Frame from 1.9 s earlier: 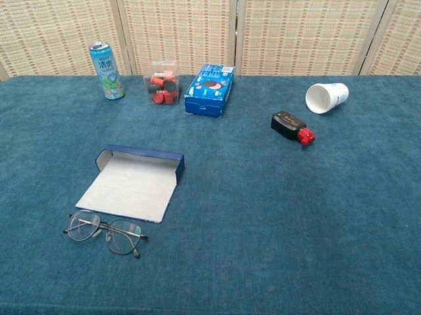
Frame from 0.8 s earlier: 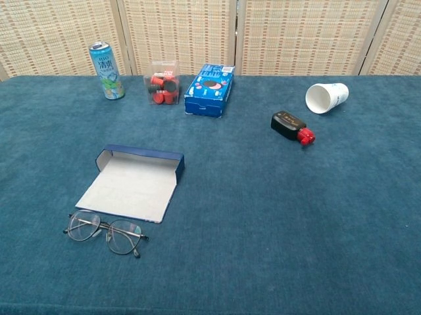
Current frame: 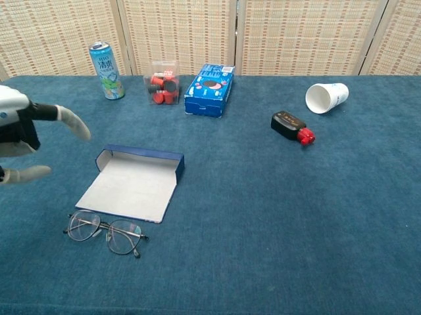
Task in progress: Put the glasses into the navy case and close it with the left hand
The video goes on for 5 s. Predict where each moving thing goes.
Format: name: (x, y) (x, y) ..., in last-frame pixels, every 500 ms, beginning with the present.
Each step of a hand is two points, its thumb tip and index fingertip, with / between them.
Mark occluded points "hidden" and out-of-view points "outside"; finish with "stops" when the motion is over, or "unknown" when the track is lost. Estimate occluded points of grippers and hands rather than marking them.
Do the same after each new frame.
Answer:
wire-rimmed glasses: (105, 233) (105, 233) (105, 233) (105, 233) (107, 232) (107, 231) (106, 228) (108, 204) (125, 190) (135, 179) (132, 174)
left robot hand: (51, 170)/(89, 138) (99, 211)/(130, 190) (108, 227)/(128, 213) (114, 229)/(127, 218) (112, 230)/(120, 222) (112, 228)/(117, 223) (112, 223)/(116, 220) (112, 198)/(115, 197) (129, 182)/(131, 181) (140, 172)/(142, 170) (136, 166)/(139, 165)

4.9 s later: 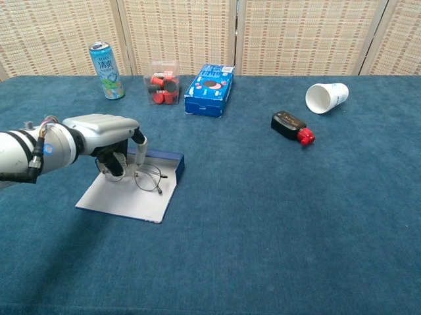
wire-rimmed glasses: (130, 175) (138, 172) (139, 170) (139, 170) (139, 170) (137, 168) stops
left robot hand: (136, 167)/(138, 165) (137, 161)/(140, 161) (138, 154)/(149, 141) (155, 172)/(181, 129) (159, 181)/(192, 129) (157, 177)/(187, 127) (148, 166)/(176, 113) (131, 158)/(162, 98) (106, 176)/(148, 112) (93, 203)/(142, 144) (94, 211)/(144, 156)

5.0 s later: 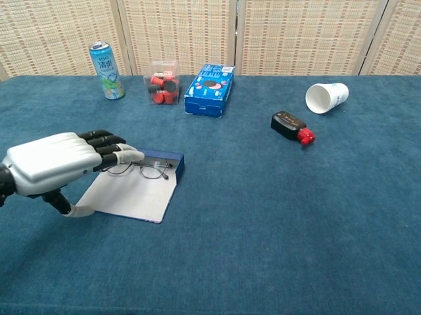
wire-rimmed glasses: (136, 166) (136, 166) (137, 165) (145, 159) (153, 154) (159, 150) (160, 149) (160, 149) (147, 157) (123, 169) (105, 177)
navy glasses case: (133, 182) (133, 182) (134, 181) (140, 175) (150, 164) (159, 155) (161, 154) (161, 154) (145, 160) (120, 172) (102, 179)
left robot hand: (94, 211)/(144, 156) (95, 213)/(143, 160) (96, 213)/(143, 161) (103, 201)/(145, 146) (113, 184)/(150, 126) (131, 165)/(157, 106) (143, 160)/(152, 140) (146, 163)/(147, 154) (123, 168)/(124, 161) (92, 175)/(92, 170) (78, 175)/(79, 170)

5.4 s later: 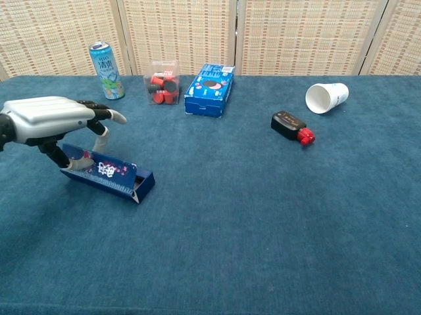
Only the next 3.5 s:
left robot hand: (93, 161)/(95, 155) (105, 157)/(118, 144) (95, 156)/(124, 126) (87, 174)/(122, 143) (90, 182)/(128, 140) (77, 170)/(110, 113) (55, 148)/(78, 80) outside

